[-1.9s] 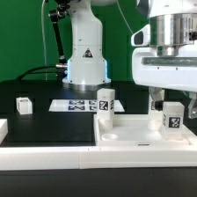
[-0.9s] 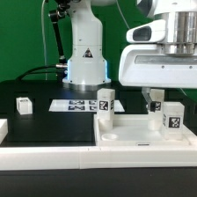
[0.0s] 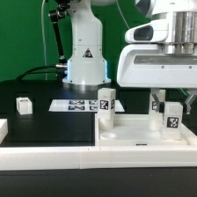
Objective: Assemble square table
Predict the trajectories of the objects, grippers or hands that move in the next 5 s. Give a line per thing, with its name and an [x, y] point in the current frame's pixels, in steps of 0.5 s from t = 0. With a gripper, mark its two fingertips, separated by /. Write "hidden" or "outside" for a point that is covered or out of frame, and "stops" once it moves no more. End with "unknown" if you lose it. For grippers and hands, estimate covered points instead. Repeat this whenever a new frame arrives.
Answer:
white square tabletop: [137, 133] [133, 133] [130, 132] stops
white tagged table leg: [172, 122] [165, 122] [159, 122] [156, 123] stops
gripper: [165, 112]/[181, 112] [157, 112]/[173, 113] [147, 111]/[166, 114] [124, 92]/[157, 94] [114, 88]/[148, 91] [97, 87]/[131, 89] [88, 92]/[119, 94] [77, 94]/[104, 94] [47, 90]/[75, 87] [43, 92]/[72, 88] [21, 95]/[48, 92]

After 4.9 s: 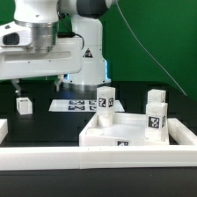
white tagged table leg: [24, 106] [24, 106] [24, 106] [24, 106] [24, 106] [24, 106] [24, 106] [24, 106] [25, 102] [27, 96] [30, 90]
gripper: [24, 95]/[52, 91] [19, 96]/[47, 93] [8, 97]/[36, 95] [13, 100]/[41, 97] [10, 100]/[37, 99] [10, 102]/[36, 101] [10, 104]/[36, 102] [10, 105]/[36, 103] [16, 105]/[30, 104] [17, 105]/[29, 104] [24, 86]/[36, 85]

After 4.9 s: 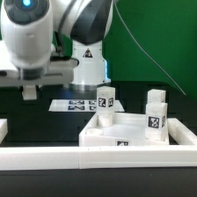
white tagged table leg: [29, 91] [32, 84] [33, 81] [37, 85] [47, 89] [55, 91] [66, 90] [71, 89] [73, 90] [84, 96] [90, 94]
gripper: [21, 94]/[33, 93] [24, 74]/[37, 74] [27, 76]/[41, 75] [25, 77]/[39, 77] [50, 80]/[64, 80] [48, 83]/[63, 83] [71, 77]/[86, 77] [60, 78]/[75, 79] [69, 77]/[84, 78] [76, 82]/[92, 83] [81, 80]/[97, 79]

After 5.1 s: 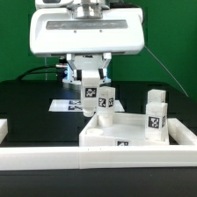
white tagged table leg: [156, 109] [156, 109] [156, 109] [156, 109] [156, 109] [156, 109] [156, 109] [155, 109] [154, 108] [152, 108] [151, 108]
white tagged table leg: [106, 104] [106, 104] [106, 104] [106, 104] [106, 104] [106, 104] [106, 104] [105, 104] [103, 104] [102, 105] [100, 105]
white tagged table leg: [90, 93] [92, 98] [76, 98] [74, 99] [84, 103] [91, 105] [95, 107] [97, 113] [97, 116] [95, 116] [95, 116]
gripper: [81, 80]/[97, 79] [84, 83]/[100, 83] [73, 85]/[89, 86] [73, 86]/[89, 87] [73, 88]/[89, 90] [82, 91]/[98, 91] [82, 93]/[98, 93] [87, 101]/[103, 100] [87, 104]/[102, 104] [84, 105]/[106, 105] [78, 106]/[112, 106]

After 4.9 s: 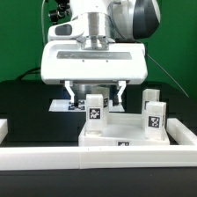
white square tabletop: [125, 132] [125, 132] [125, 132] [125, 132] [126, 132] [126, 132] [126, 132] [127, 132] [130, 131] [130, 130] [129, 129]
white tagged table leg: [155, 122] [155, 122] [155, 122] [156, 122] [156, 122] [156, 122] [156, 122] [158, 121] [161, 121] [166, 117] [167, 116]
white tagged table leg: [151, 108] [151, 108] [151, 108] [151, 108] [151, 108] [151, 108] [151, 108] [151, 107] [153, 107] [146, 104] [142, 104]
white tagged table leg: [100, 105] [100, 105] [100, 105] [100, 105] [100, 105] [100, 105] [100, 105] [101, 105] [103, 105] [98, 106] [95, 106]
white tagged table leg: [95, 116] [95, 116] [95, 116] [96, 116] [96, 116] [95, 116] [96, 116] [98, 116] [100, 115] [106, 116] [109, 117]
gripper: [78, 106]/[112, 106] [78, 96]/[113, 95] [87, 99]/[121, 95] [90, 101]/[123, 94] [80, 99]/[116, 95] [74, 102]/[109, 98] [82, 105]/[117, 102] [90, 108]/[107, 106] [91, 108]/[106, 106] [97, 110]/[112, 108] [106, 111]/[117, 110]

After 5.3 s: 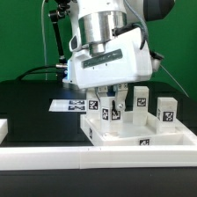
white tagged table leg: [167, 116] [165, 116] [165, 116] [165, 116] [165, 116] [165, 116] [163, 116] [164, 114] stops
gripper: [108, 111]/[117, 111] [106, 111]/[120, 110] [98, 111]/[126, 109] [91, 110]/[125, 107] [94, 109]/[129, 106] [91, 109]/[121, 107] [99, 110]/[114, 109] [100, 110]/[116, 109] [104, 110]/[115, 110] [106, 110]/[114, 110] [101, 111]/[123, 110]

